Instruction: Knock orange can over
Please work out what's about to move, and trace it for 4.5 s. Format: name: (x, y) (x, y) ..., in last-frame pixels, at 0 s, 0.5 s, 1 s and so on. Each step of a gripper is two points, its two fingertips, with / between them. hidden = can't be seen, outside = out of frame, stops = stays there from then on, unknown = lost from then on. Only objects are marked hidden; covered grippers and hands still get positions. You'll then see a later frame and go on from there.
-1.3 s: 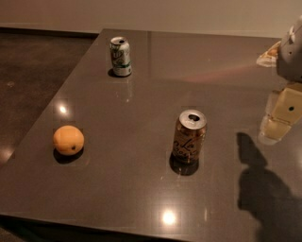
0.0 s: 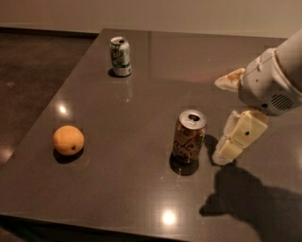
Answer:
orange LaCroix can: (189, 137) (189, 137) (189, 137) (189, 137) (187, 138) (203, 132) (218, 125) (222, 127) (219, 129) (215, 129)
robot gripper: (218, 162)/(216, 83) (205, 162)/(204, 91) (192, 162)/(193, 99) (181, 159)/(183, 108) (175, 149)/(176, 117) (189, 141)/(190, 111) (204, 134)/(204, 105) (207, 137)/(206, 109) (205, 140)/(203, 112) (202, 143)/(201, 114)

